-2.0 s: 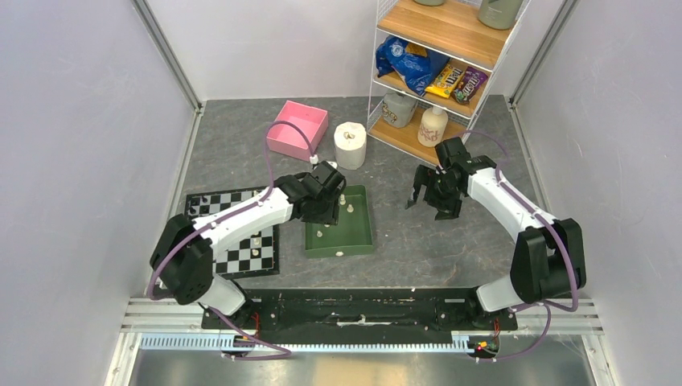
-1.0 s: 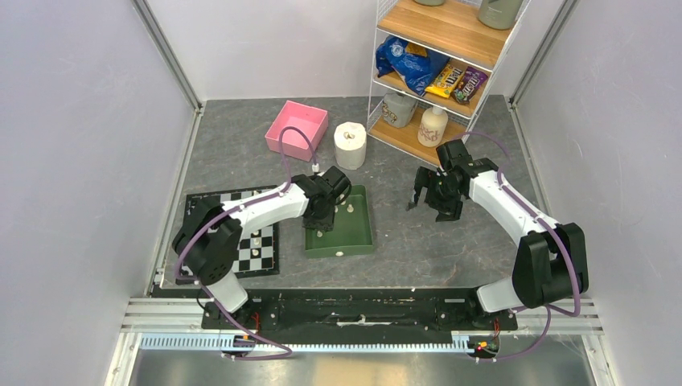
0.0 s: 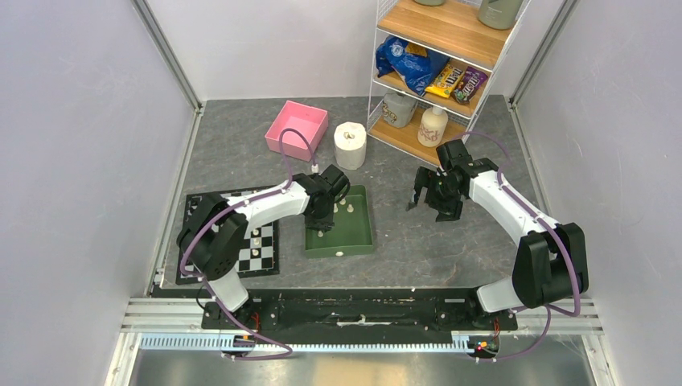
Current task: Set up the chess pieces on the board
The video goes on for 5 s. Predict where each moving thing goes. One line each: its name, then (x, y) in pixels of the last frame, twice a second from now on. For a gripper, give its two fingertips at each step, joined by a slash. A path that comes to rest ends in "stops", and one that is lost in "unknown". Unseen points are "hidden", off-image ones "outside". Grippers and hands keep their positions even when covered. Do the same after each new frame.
white chess piece: (320, 234) (320, 234) (320, 234) (319, 220) (259, 233) hidden hidden hidden hidden hidden hidden
robot's left gripper: (320, 229)/(325, 229) (320, 231)/(324, 232) (321, 231)/(321, 231) (320, 217)/(320, 217) (274, 220)/(274, 220) (263, 252)/(263, 252) (257, 257)/(257, 257) (255, 259)/(255, 259) stops

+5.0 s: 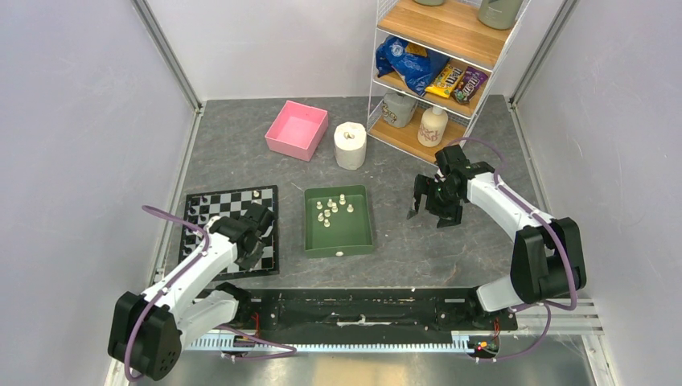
robot's left gripper: (252, 262)/(252, 262) (249, 266)/(255, 256) (247, 259)/(256, 245) (261, 230)/(272, 218) (300, 194)/(312, 191) (319, 198)/(325, 198) (314, 203)/(321, 203) stops

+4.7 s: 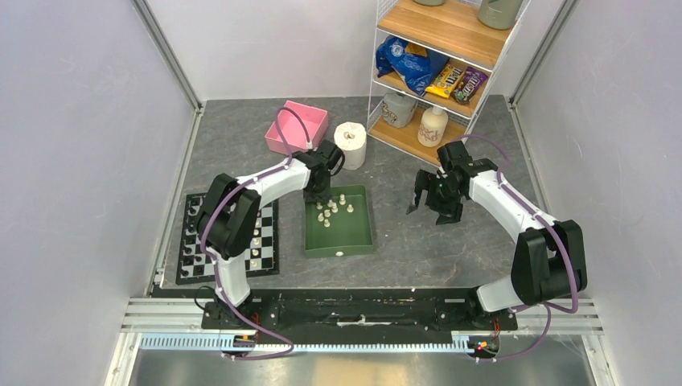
white chess piece: (319, 205) (319, 205) (318, 196) (308, 183) (277, 189) (269, 192) stops
robot's left gripper: (316, 203)/(322, 203) (316, 204)/(321, 204) (318, 203)/(319, 203) (307, 181)/(309, 181) (275, 186)/(277, 185) (269, 190)/(271, 190) (267, 191)/(269, 191) (267, 191)/(268, 190) (267, 191)/(268, 191) (263, 194)/(274, 190) (264, 178)/(279, 172)

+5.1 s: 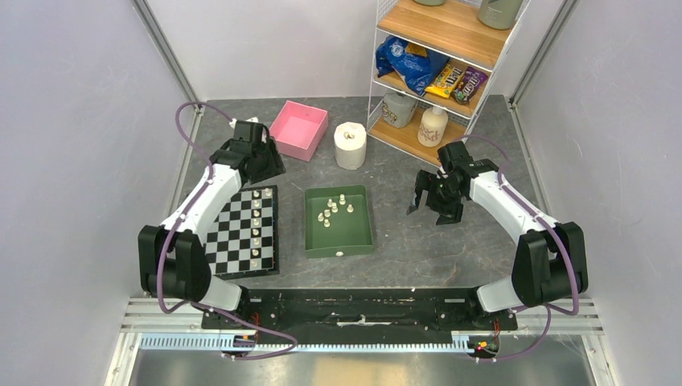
white chess piece: (321, 218) (321, 218) (321, 218) (321, 218) (321, 218) (321, 218) (321, 218) (321, 218) (321, 218) (319, 214) (302, 189)
robot's left gripper: (268, 176)/(285, 170) (312, 192)/(327, 191) (325, 196)/(338, 196) (327, 197)/(338, 197) (327, 197)/(338, 197) (314, 203)/(326, 203) (314, 214)/(324, 214) (315, 214)/(324, 215) (318, 214)/(323, 214) (321, 213)/(321, 213) (302, 188)/(303, 188)

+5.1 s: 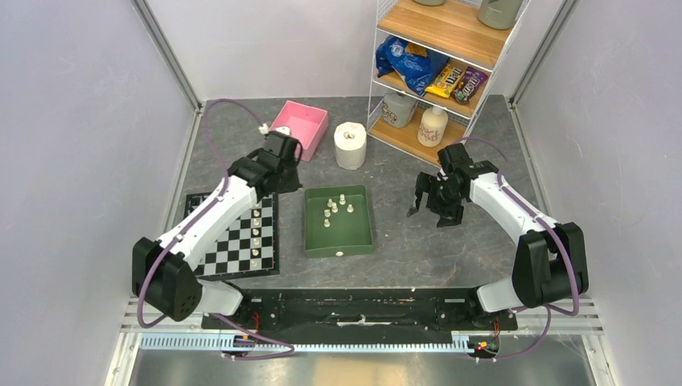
white chess piece: (299, 186) (278, 197) (269, 202) (267, 203) (266, 203) (266, 203) (266, 203) hidden hidden hidden hidden
robot's left gripper: (294, 185)/(294, 185) (271, 198)/(271, 198) (266, 199)/(266, 199) (265, 199)/(265, 199) (266, 198)/(267, 198) (262, 201)/(272, 197) (275, 186)/(288, 182) (323, 210)/(335, 210) (326, 206)/(338, 206) (326, 192)/(336, 192) (324, 196)/(332, 196)

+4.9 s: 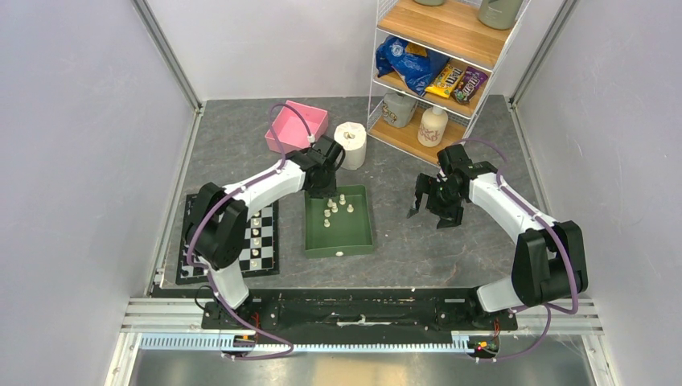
white chess piece: (330, 203) (330, 203) (330, 203) (330, 203) (331, 202) (328, 199) (306, 186) (273, 212) (267, 212) stops
robot's left gripper: (324, 196)/(332, 196) (323, 200)/(331, 199) (326, 200)/(333, 199) (328, 200)/(333, 200) (329, 200)/(332, 200) (330, 199)/(331, 199) (302, 182)/(303, 182) (271, 209)/(272, 209) (266, 210)/(267, 209) stops

